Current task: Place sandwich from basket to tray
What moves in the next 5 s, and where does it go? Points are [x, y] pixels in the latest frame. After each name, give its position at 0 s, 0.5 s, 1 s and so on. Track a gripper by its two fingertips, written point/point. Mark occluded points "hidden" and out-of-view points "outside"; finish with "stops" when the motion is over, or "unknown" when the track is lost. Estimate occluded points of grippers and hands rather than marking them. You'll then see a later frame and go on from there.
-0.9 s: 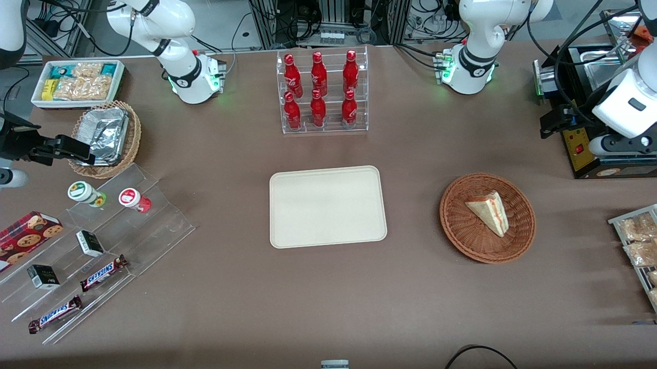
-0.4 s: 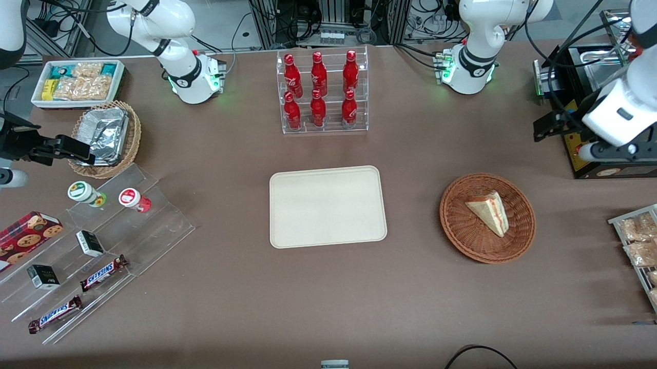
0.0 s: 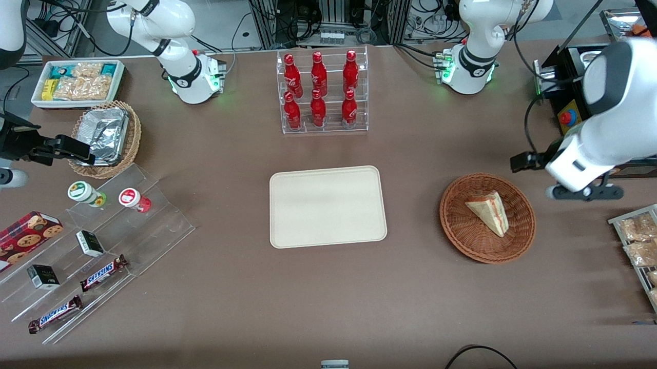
triangular sandwich: [490, 211] [490, 211] [490, 211] [490, 211] [490, 211] [490, 211] [490, 211] [490, 210] [477, 207] [421, 203] [359, 201]
gripper: [515, 169]/[552, 168] [502, 189]/[536, 189] [496, 192]/[528, 189] [494, 193]/[522, 184] [492, 203]/[514, 187] [483, 211]/[504, 195] [480, 213]/[497, 198] [485, 204]/[492, 200] [477, 198]/[481, 196] [414, 185]/[419, 184] [351, 183]/[356, 183]

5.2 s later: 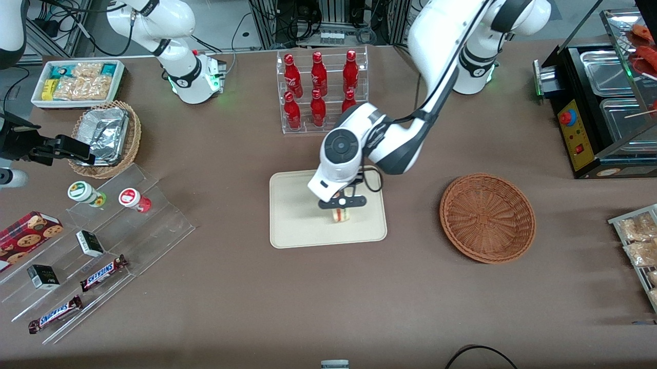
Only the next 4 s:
gripper: [336, 187]/[341, 187] [328, 194]/[332, 194] [329, 195]/[334, 194] [321, 197]/[337, 195] [311, 195]/[340, 193] [350, 202]/[382, 204] [423, 200]/[458, 207] [484, 182]/[522, 192] [519, 158]/[561, 165]

